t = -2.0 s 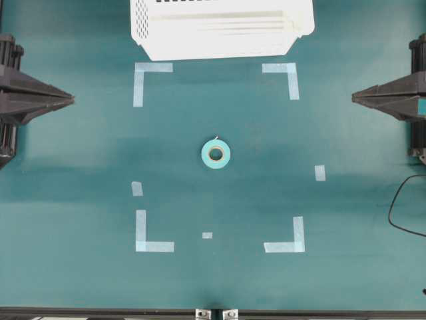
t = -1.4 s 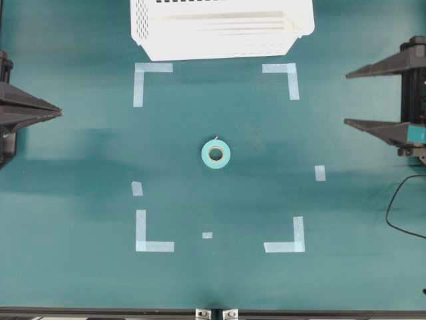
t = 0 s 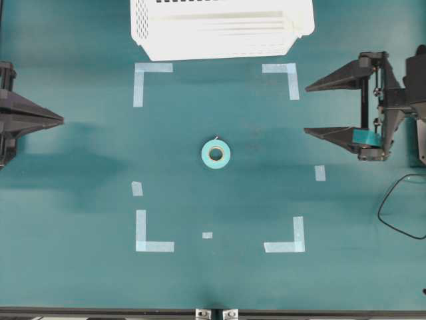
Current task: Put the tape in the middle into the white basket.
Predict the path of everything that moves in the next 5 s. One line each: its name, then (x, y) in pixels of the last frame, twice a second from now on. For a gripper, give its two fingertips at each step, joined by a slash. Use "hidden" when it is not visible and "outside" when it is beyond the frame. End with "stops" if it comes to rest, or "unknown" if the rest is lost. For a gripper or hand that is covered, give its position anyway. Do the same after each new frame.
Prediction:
right gripper: (306, 89)/(304, 130) (284, 95)/(282, 135) (265, 106)/(264, 143) (251, 114)/(249, 151) (238, 122)/(236, 157) (231, 129)/(228, 164) (226, 134)/(223, 168) (221, 137)/(219, 170) (218, 138)/(216, 171) (216, 139)/(214, 171) (214, 138)/(212, 172)

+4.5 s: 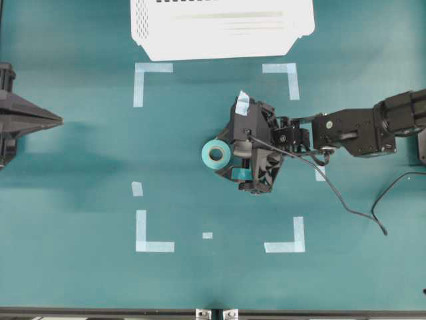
teal tape roll: (216, 154) (216, 154) (216, 154) (216, 154) (216, 154) (216, 154) (216, 154) (218, 150) (220, 147) (224, 141) (235, 126)
right gripper: (216, 139)/(214, 171) (214, 138)/(212, 172) (212, 136)/(209, 170) (211, 137)/(207, 169) (211, 137)/(205, 167) (210, 138)/(204, 167) (210, 138)/(204, 167) (211, 134)/(207, 165) (212, 131)/(210, 162) (214, 125)/(213, 158) (223, 108)/(222, 144)

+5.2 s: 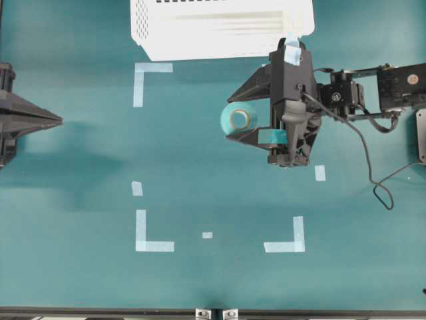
teal tape roll: (239, 119) (241, 77) (244, 36) (245, 6) hidden hidden hidden (200, 17) stops
right gripper: (227, 101)/(226, 137) (231, 59)/(227, 93) (237, 22)/(229, 50) (236, 0)/(228, 18) (235, 0)/(226, 13) (233, 0)/(224, 9) (233, 0)/(223, 8) (233, 0)/(223, 10) (228, 0)/(218, 25) (230, 32)/(221, 67) (229, 65)/(224, 105)

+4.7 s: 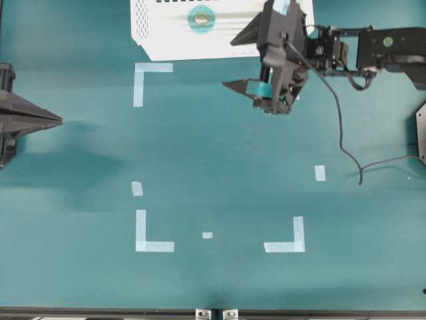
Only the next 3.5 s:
right gripper: (230, 44)/(222, 83) (229, 77)/(226, 118) (232, 107)/(232, 147) (239, 103)/(239, 145) (270, 98)/(271, 141) (301, 93)/(303, 138) (336, 88)/(338, 134) (358, 86)/(359, 132)

